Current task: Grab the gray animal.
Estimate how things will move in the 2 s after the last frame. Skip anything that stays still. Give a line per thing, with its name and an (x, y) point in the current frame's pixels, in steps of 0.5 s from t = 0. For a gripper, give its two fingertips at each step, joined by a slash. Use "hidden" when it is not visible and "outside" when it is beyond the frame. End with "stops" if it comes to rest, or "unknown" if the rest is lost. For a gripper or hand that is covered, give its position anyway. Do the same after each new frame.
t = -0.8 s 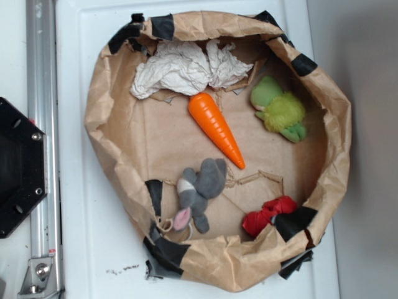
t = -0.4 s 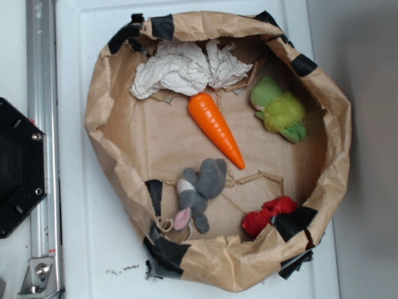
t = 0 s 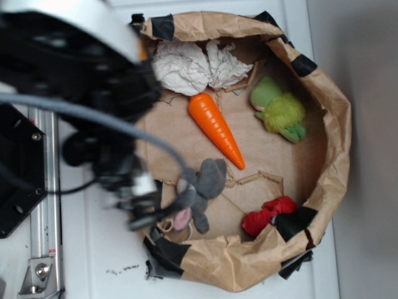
gray plush animal: (200, 191) (202, 196) (203, 201) (205, 190) (206, 143)
black robot gripper: (103, 146)/(146, 103) (149, 176)/(195, 153) (183, 194)/(222, 187) (195, 181)/(216, 178) (199, 134)/(221, 131)

